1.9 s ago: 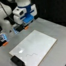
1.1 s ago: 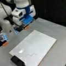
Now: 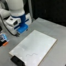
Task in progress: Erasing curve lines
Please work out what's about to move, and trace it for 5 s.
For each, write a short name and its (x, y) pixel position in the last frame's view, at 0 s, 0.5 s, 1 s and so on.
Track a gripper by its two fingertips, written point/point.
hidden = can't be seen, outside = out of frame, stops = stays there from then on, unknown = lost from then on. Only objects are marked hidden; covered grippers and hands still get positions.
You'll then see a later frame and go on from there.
gripper: (19, 36)/(26, 31) (17, 43)/(25, 37) (12, 51)/(20, 44) (11, 55)/(19, 48) (12, 59)/(19, 51) (12, 60)/(19, 52) (12, 60)/(19, 53) (12, 61)/(19, 53) (12, 63)/(20, 55) (13, 64)/(20, 56) (13, 64)/(20, 56)

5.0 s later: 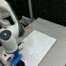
black whiteboard eraser: (18, 61) (18, 61) (18, 61) (18, 61) (18, 60) (19, 59) (19, 57) (20, 56) (22, 55) (24, 56) (25, 56)
gripper: (13, 64)/(20, 56) (13, 64)/(21, 56) (14, 65)/(21, 57) (15, 64)/(20, 58) (15, 63)/(19, 58) (13, 59)/(18, 54) (14, 57)/(19, 53) (16, 55)/(22, 52) (19, 54)/(25, 51) (21, 54)/(26, 52) (22, 55)/(27, 52)

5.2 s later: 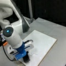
black whiteboard eraser: (25, 57) (24, 57) (23, 57) (25, 57) (26, 57) (28, 56) (31, 55) (33, 54) (35, 52) (37, 51) (38, 50)
gripper: (22, 55)/(27, 53) (22, 56)/(27, 53) (20, 56)/(25, 54) (22, 56)/(27, 54) (23, 56)/(28, 54) (26, 55)/(30, 52) (28, 54)/(33, 51) (31, 53)/(35, 50) (33, 51)/(37, 48) (34, 50)/(38, 47) (35, 49)/(39, 47)

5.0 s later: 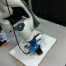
black whiteboard eraser: (38, 50) (37, 51) (33, 54) (34, 55) (37, 56) (39, 56) (37, 56) (34, 58) (32, 59) (29, 60) (24, 61)
gripper: (35, 49)/(39, 47) (34, 50)/(38, 48) (30, 53)/(35, 50) (31, 54)/(36, 51) (36, 55)/(40, 52) (36, 55)/(40, 52) (33, 55)/(38, 52) (31, 57)/(36, 54) (28, 58)/(33, 55) (26, 60)/(30, 56) (20, 63)/(25, 58)

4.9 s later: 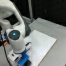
black whiteboard eraser: (25, 61) (22, 61) (22, 61) (21, 61) (20, 60) (18, 59) (17, 59) (19, 60) (19, 61) (18, 61) (18, 61)
gripper: (21, 62)/(26, 58) (19, 62)/(23, 58) (19, 62)/(23, 58) (18, 63)/(22, 58) (17, 63)/(21, 58) (15, 61)/(19, 56) (14, 61)/(18, 57) (17, 63)/(21, 58) (17, 63)/(20, 58) (16, 63)/(19, 59) (15, 64)/(21, 57)

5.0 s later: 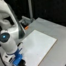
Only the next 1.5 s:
gripper: (15, 64)/(21, 57) (14, 63)/(21, 55) (13, 58)/(20, 50) (16, 50)/(23, 44)

